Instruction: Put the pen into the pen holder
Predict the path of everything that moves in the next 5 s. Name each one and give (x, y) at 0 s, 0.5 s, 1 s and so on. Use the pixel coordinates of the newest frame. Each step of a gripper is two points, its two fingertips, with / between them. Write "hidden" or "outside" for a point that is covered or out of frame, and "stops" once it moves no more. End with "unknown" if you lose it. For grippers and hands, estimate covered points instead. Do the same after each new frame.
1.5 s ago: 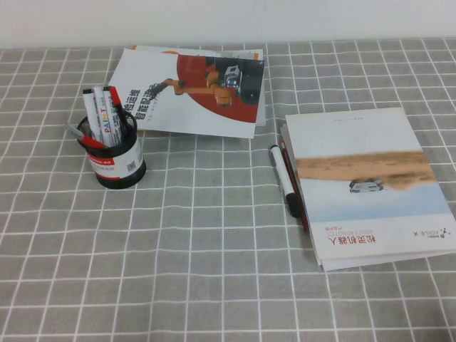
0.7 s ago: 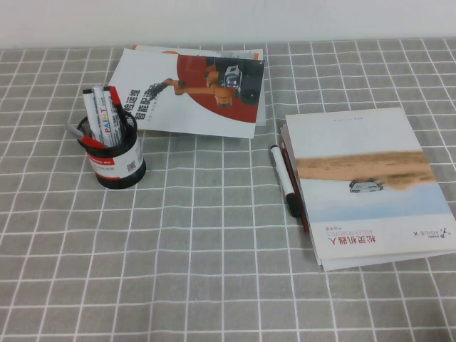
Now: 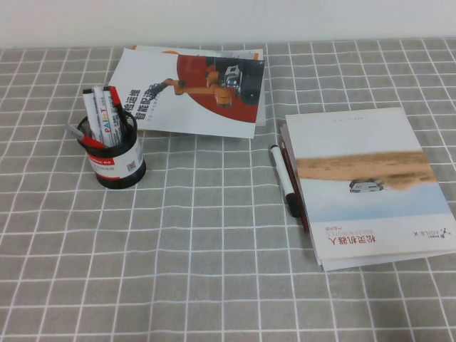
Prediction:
white marker pen with black cap: (286, 181) (286, 181) (286, 181) (286, 181) (286, 181) (286, 181) (286, 181) (237, 164) (157, 136) (97, 101) (112, 56)
robot's right gripper: outside outside outside (453, 191)/(453, 191) (348, 161)/(348, 161) (288, 159)/(288, 159) (278, 186)/(294, 177) (278, 197)/(288, 191) (205, 171)/(211, 170) (105, 120)/(113, 117) (111, 82)/(119, 80)

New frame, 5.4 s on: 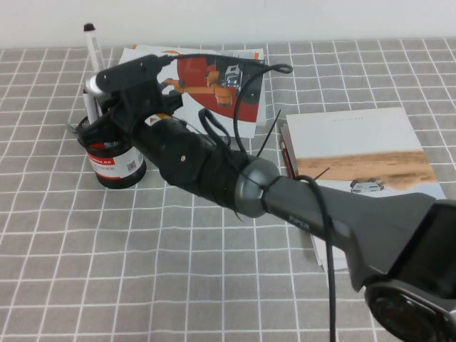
white marker pen with black cap: (100, 78) (95, 135) stops
robot's right gripper: (102, 98)/(109, 95) (88, 101)/(111, 93) (152, 10)/(152, 10) (124, 90)/(124, 90) (272, 120)/(272, 120) (401, 112)/(401, 112) (415, 139)/(416, 139) outside outside outside outside

